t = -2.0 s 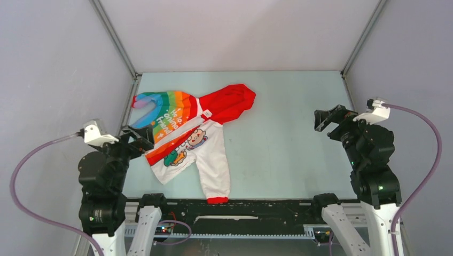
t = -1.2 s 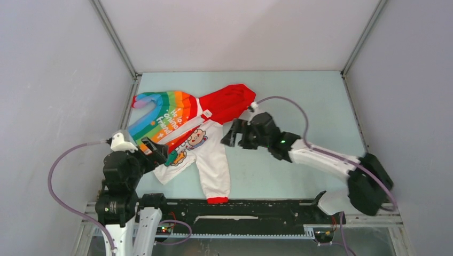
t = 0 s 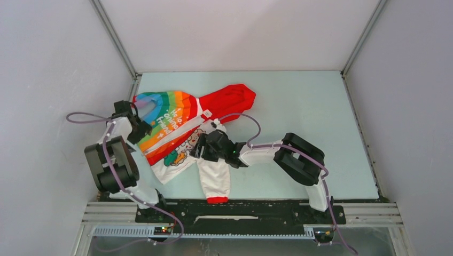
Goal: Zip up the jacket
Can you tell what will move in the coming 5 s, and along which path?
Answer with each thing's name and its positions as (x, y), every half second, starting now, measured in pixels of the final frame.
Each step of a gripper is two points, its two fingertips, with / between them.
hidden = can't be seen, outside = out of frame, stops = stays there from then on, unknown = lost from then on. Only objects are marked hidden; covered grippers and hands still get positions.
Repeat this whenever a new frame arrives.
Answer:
rainbow, white and red hooded jacket: (193, 132) (193, 132) (198, 126) (200, 122) stops
robot's left gripper: (134, 149)/(147, 135) (141, 150)/(148, 142) (155, 145)/(158, 140) (153, 153)/(162, 139) (158, 160)/(165, 150) (154, 151)/(160, 145) (156, 149)/(164, 142) (159, 150)/(165, 145) (164, 151)/(166, 149) (171, 157)/(172, 156) (173, 156)/(173, 156)
robot's right gripper: (191, 154)/(202, 156) (199, 150)/(204, 151) (219, 137)/(220, 137) (231, 132)/(236, 130) (196, 151)/(207, 144) (179, 150)/(184, 150) (174, 146)/(180, 150) (174, 150)/(179, 153) (174, 152)/(178, 153) (179, 150)/(184, 152) (178, 149)/(184, 152)

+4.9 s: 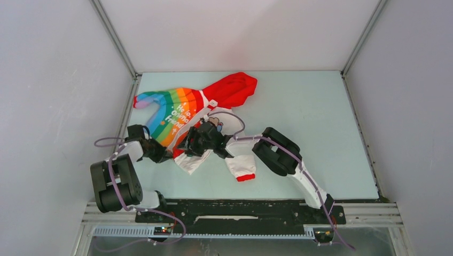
robot's left gripper: (173, 156)/(173, 156) (173, 155)/(173, 155) (168, 156)/(173, 149) (172, 145)/(177, 139) (177, 140)/(180, 136) (178, 138)/(179, 137) (179, 135)/(179, 135) stops
robot's right gripper: (178, 148)/(185, 152) (172, 150)/(177, 152) (180, 151)/(180, 151) (179, 143)/(179, 143) (180, 144)/(180, 144) (180, 144)/(180, 144) (184, 146)/(188, 148) (182, 145)/(187, 143) (175, 143)/(180, 140) stops

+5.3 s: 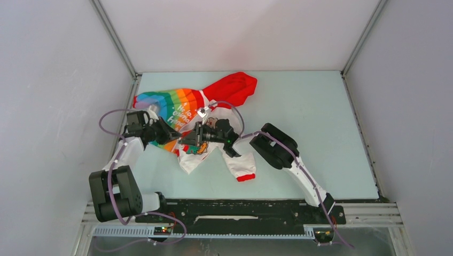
robot's left gripper: (181, 135)/(181, 135) (162, 150)/(166, 140) (163, 155)/(165, 147) (163, 148)/(164, 144) (164, 148)/(165, 143) (166, 146)/(167, 143) (169, 145)/(170, 143) (171, 145)/(171, 144) (170, 132)/(170, 132) (172, 131)/(172, 131) (170, 142)/(170, 141)
robot's right gripper: (179, 142)/(179, 142) (180, 139)/(180, 139) (181, 139)/(181, 139) (181, 138)/(181, 138) (181, 138)/(181, 138) (181, 138)/(181, 138) (181, 138)/(181, 138) (182, 139)/(182, 139) (181, 138)/(181, 138) (184, 138)/(184, 138) (191, 138)/(191, 138)

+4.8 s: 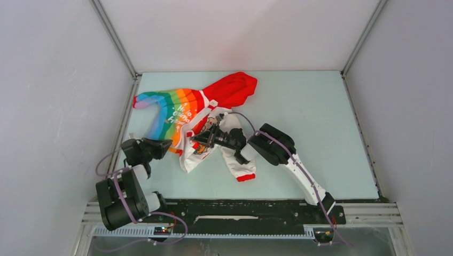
robot's left gripper: (171, 140)/(171, 140) (171, 147)/(171, 144) (174, 146)/(174, 145) (176, 128)/(176, 128) (178, 126)/(178, 126) (179, 127)/(179, 127) (178, 124)/(178, 124) stops
robot's right gripper: (191, 139)/(191, 139) (192, 138)/(192, 138) (192, 137)/(192, 137) (189, 141)/(189, 141) (186, 140)/(186, 140) (184, 137)/(184, 137) (184, 133)/(184, 133) stops

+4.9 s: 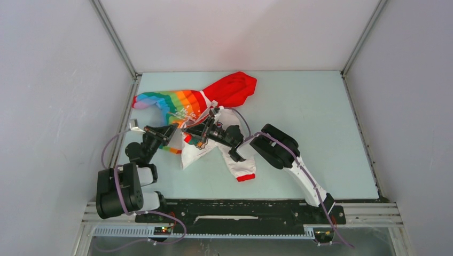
robot's left gripper: (177, 122)/(177, 122) (176, 123)/(176, 123) (176, 122)/(176, 122) (176, 122)/(176, 122) (177, 122)/(177, 122) (178, 127)/(178, 127) (178, 129)/(178, 129) (179, 131)/(179, 131) (179, 132)/(179, 132) (178, 134)/(181, 130) (177, 138)/(180, 131)

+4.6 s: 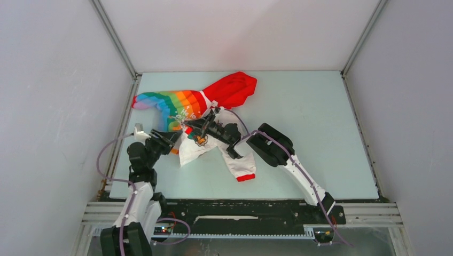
robot's left gripper: (178, 135)/(181, 131) (179, 140)/(181, 132) (176, 134)/(178, 128) (177, 135)/(178, 128) (177, 132)/(178, 126) (176, 129)/(177, 126) (176, 126)/(176, 126) (175, 135)/(175, 135) (175, 138)/(175, 138) (176, 140)/(176, 140) (177, 143)/(177, 143)
robot's right gripper: (184, 122)/(184, 122) (184, 122)/(184, 122) (184, 123)/(184, 123) (185, 121)/(185, 121) (185, 122)/(185, 122) (184, 124)/(184, 124) (183, 125)/(183, 125) (183, 133)/(183, 133) (191, 139)/(192, 146) (199, 150)/(204, 151) (198, 142)/(201, 139)

